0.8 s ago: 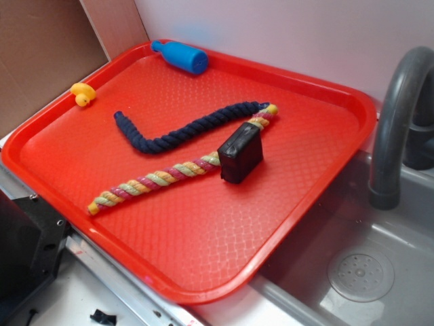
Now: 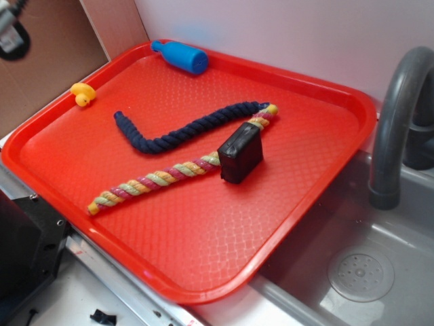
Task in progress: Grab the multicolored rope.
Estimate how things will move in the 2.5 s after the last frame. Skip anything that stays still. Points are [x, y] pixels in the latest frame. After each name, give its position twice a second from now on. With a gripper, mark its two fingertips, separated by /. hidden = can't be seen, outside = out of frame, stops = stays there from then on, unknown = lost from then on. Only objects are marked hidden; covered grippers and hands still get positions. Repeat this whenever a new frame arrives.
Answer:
multicolored rope: [186, 169] [186, 169] [185, 169] [183, 161] [180, 150] [178, 141]
robot's right gripper: [2, 28]/[26, 45] [115, 96]/[130, 128] [167, 160]/[182, 195] [176, 177]/[193, 213] [186, 186]/[196, 206] [160, 130]/[172, 139]

